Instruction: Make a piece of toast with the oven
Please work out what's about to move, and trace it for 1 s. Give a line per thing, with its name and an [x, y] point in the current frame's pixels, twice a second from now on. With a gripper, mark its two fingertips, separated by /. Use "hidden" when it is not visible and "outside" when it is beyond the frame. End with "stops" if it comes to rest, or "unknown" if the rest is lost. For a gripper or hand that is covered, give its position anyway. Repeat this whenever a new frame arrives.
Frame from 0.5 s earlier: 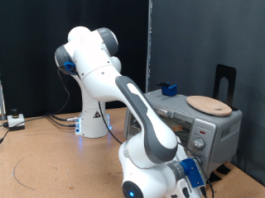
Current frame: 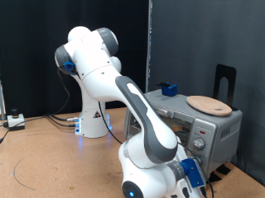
gripper: [194, 164]/[193, 161] [198, 170]/[193, 157] [185, 168]/[178, 144]

